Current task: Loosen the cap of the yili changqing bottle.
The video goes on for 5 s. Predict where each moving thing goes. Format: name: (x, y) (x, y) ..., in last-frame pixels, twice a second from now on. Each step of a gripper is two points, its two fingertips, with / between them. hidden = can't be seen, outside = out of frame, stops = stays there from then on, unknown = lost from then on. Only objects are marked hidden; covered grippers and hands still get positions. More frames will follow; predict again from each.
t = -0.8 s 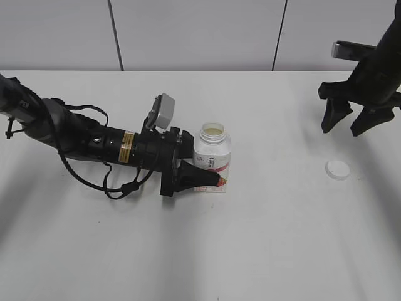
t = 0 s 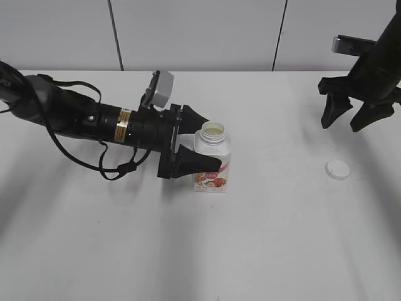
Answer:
robot's left gripper: (221, 139)/(220, 164) (221, 111)/(220, 136) (162, 43)/(174, 68) (35, 34)/(70, 43) (36, 86)/(73, 89) (30, 86)/(60, 87) outside outside outside stops
robot's right gripper: (325, 126)/(351, 129) (335, 103)/(362, 105) (342, 82)/(370, 84) (358, 90)/(388, 90) (365, 87)/(395, 87) (391, 59)/outside outside outside outside stops

